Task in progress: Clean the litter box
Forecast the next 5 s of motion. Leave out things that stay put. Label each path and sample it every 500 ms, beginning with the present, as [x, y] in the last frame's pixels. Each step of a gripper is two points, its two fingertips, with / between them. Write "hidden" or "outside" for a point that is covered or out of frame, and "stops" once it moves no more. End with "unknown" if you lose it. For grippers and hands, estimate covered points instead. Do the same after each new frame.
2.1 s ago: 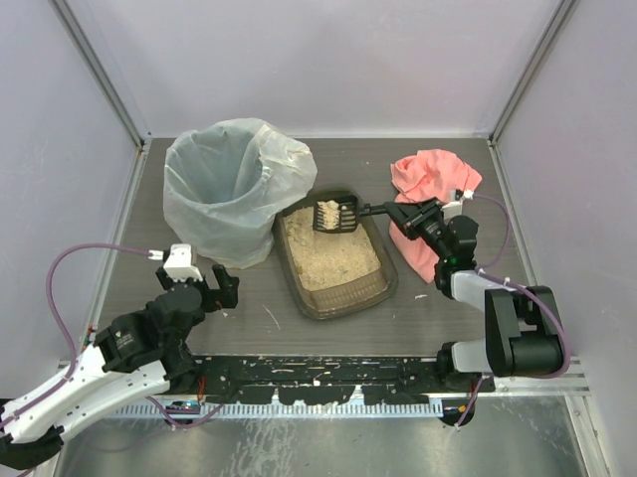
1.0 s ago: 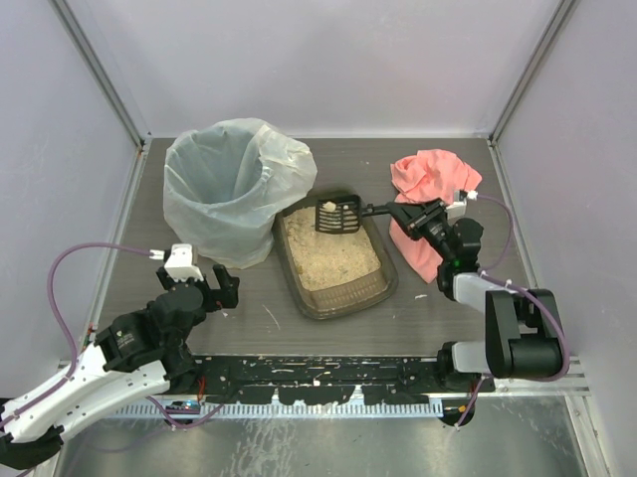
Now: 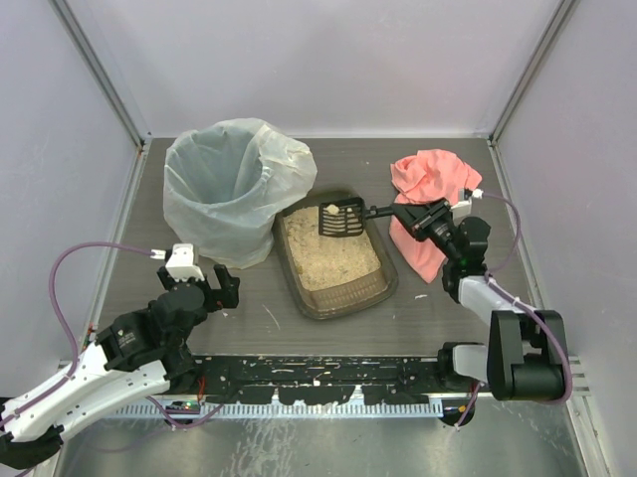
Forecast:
black slotted litter scoop: [350, 216] [345, 180] [274, 149] [248, 151] [245, 152] [296, 169] [351, 198] [348, 245] [338, 247] [332, 244] [340, 235]
beige litter clump: [332, 209] [325, 173] [253, 151] [229, 159] hidden hidden hidden hidden hidden hidden hidden
robot's right gripper: [392, 205]/[393, 208] [390, 169]/[391, 172] [311, 127]/[314, 128] [271, 134]/[275, 131] [263, 138]/[267, 133] [308, 132]/[313, 128] [376, 189]/[382, 187] [353, 225]/[359, 223] [342, 225]/[347, 225] [344, 224]/[349, 226] [368, 218]/[372, 220]

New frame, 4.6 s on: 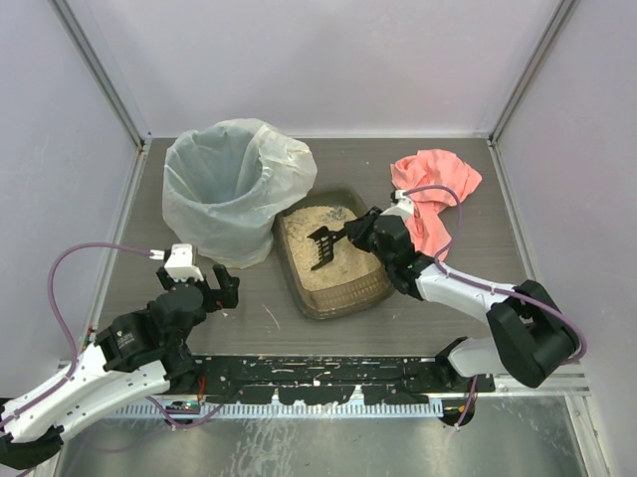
black slotted litter scoop: [331, 243] [344, 232] [347, 226] [347, 223] [346, 223] [346, 222] [346, 219] [348, 221] [344, 227] [317, 186] [286, 153]
robot's right gripper: [348, 224]/[352, 226] [371, 214]/[375, 217] [384, 206]/[386, 209] [385, 209]/[386, 212] [386, 210]/[386, 213] [387, 206]/[387, 208] [388, 207]/[388, 210] [388, 207]/[388, 210] [380, 210]/[380, 213] [385, 175]/[385, 177] [315, 125]/[317, 127]

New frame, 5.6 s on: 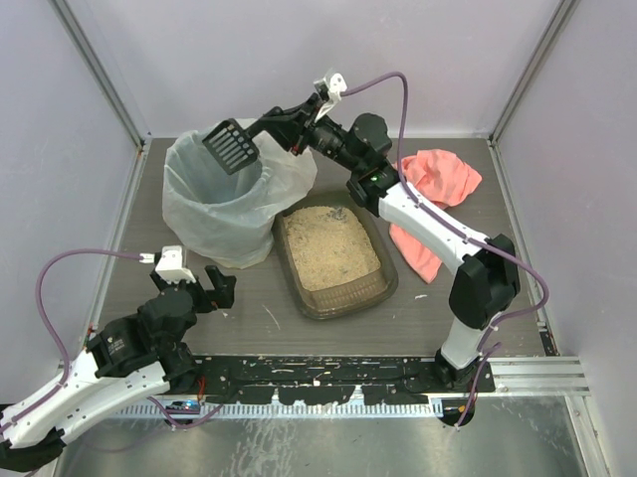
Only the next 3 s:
black slotted litter scoop: [240, 141] [297, 163] [354, 184] [339, 234] [336, 238] [337, 245] [337, 245]
robot's right gripper: [260, 120]/[264, 116] [278, 107]/[283, 103] [380, 172]/[386, 171] [357, 215]/[362, 215] [356, 216]/[365, 218] [380, 214]/[401, 217] [412, 232]/[448, 236]

